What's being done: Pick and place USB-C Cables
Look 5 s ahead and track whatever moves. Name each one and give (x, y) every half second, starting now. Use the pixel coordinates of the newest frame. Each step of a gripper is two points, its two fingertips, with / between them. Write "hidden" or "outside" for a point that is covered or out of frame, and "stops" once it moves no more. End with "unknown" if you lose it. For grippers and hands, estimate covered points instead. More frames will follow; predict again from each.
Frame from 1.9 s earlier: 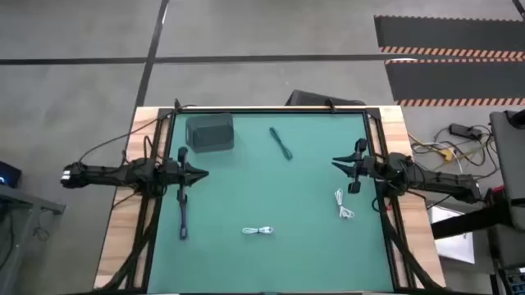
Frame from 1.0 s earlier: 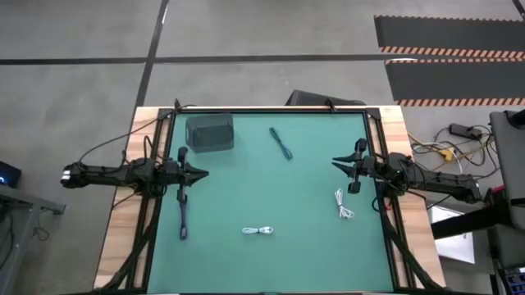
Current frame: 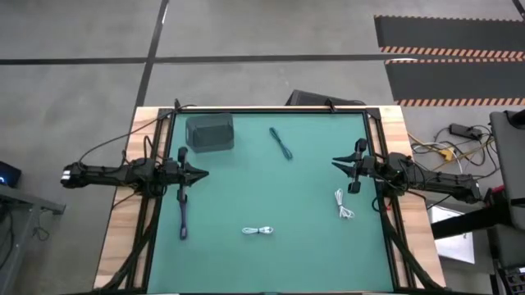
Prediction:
robot's left gripper: (208, 174)/(208, 174) (208, 174)/(208, 174) (198, 164)/(198, 164) (198, 163)/(198, 163) (186, 155)/(186, 155) stops
robot's right gripper: (330, 164)/(331, 162) (330, 164)/(331, 162) (331, 161)/(332, 160) (336, 154)/(336, 153) (331, 150)/(332, 148) (321, 144)/(322, 142) (302, 142)/(302, 140) (286, 142)/(287, 141) (282, 147)/(283, 145) (279, 143)/(280, 142) (282, 139)/(284, 138)

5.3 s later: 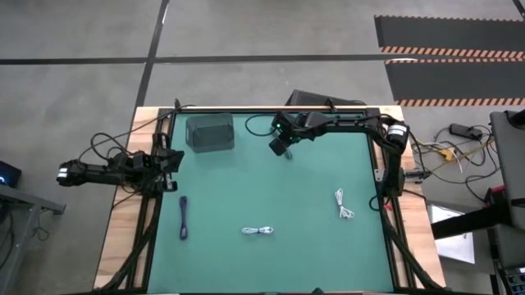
teal bundled cable: (281, 143) (281, 143) (281, 143) (281, 143) (281, 143) (281, 143) (280, 144) (272, 143) (257, 135) (244, 124) (238, 117)
robot's right gripper: (283, 137)/(285, 136) (282, 139)/(288, 135) (278, 140)/(285, 135) (275, 139)/(281, 134) (275, 141)/(281, 135) (277, 143)/(281, 139) (279, 142)/(279, 141) (275, 141)/(276, 141) (255, 133)/(255, 133) (243, 122)/(244, 122) (236, 115)/(236, 115)

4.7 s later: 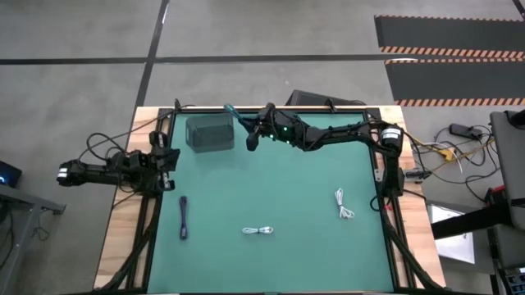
teal bundled cable: (240, 120) (237, 116) (234, 112) (231, 108) (229, 106) (225, 105) (216, 108) (207, 112) (205, 116) (206, 120) (208, 126)
robot's left gripper: (179, 150)/(179, 150) (176, 149)/(176, 149) (176, 149)/(176, 149) (175, 148)/(175, 148) (174, 146)/(174, 146) (173, 143)/(173, 143) stops
robot's right gripper: (240, 118)/(240, 118) (234, 113)/(234, 113) (232, 110)/(233, 110) (232, 109)/(232, 108) (230, 107)/(230, 107) (225, 106)/(225, 105) (209, 104)/(210, 104) (211, 111)/(211, 110) (209, 121)/(210, 121) (208, 121)/(208, 121) (211, 125)/(211, 125)

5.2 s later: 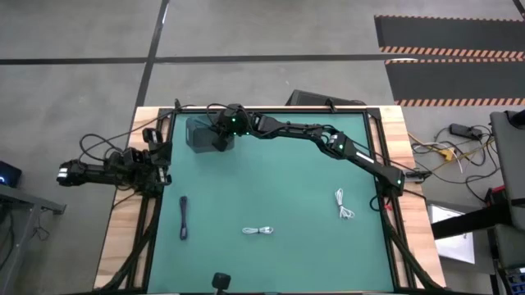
robot's left gripper: (172, 143)/(172, 143) (172, 143)/(172, 143) (172, 143)/(172, 143) (172, 143)/(172, 143) (172, 143)/(172, 143) (173, 143)/(173, 143) (180, 147)/(180, 147) (192, 151)/(192, 151) (214, 157)/(214, 157) (232, 186)/(232, 186) (220, 204)/(220, 204)
robot's right gripper: (213, 127)/(213, 126) (213, 127)/(213, 126) (213, 127)/(213, 127) (213, 128)/(214, 126) (212, 127)/(214, 124) (209, 141)/(209, 140) (224, 164)/(224, 164) (264, 169)/(264, 169) (287, 166)/(287, 166) (293, 166)/(293, 166) (293, 167)/(293, 167)

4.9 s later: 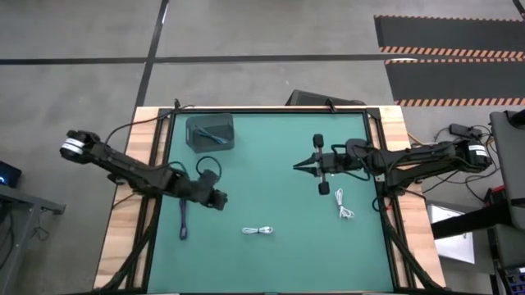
purple bundled cable: (183, 218) (183, 218) (183, 218) (183, 218) (183, 218) (183, 218) (183, 218) (184, 219) (186, 221) (200, 221) (217, 197)
robot's left gripper: (227, 201)/(228, 201) (195, 213)/(195, 213) (190, 213)/(190, 213) (181, 211)/(183, 211) (179, 211)/(189, 214) (180, 212)/(191, 214) (182, 213)/(190, 215) (185, 214)/(190, 215) (187, 214)/(188, 214) (209, 219)/(210, 220) (224, 192)/(224, 192)

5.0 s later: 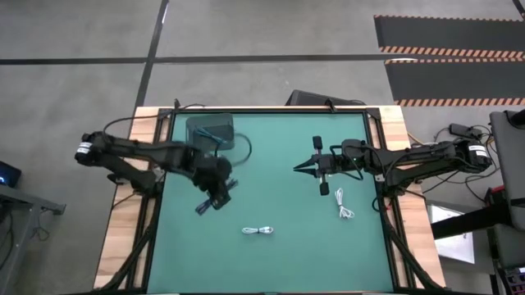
purple bundled cable: (217, 197) (218, 168) (209, 138) stops
robot's left gripper: (224, 192)/(224, 192) (223, 156)/(223, 156) (216, 130)/(216, 131) (218, 123)/(218, 124) stops

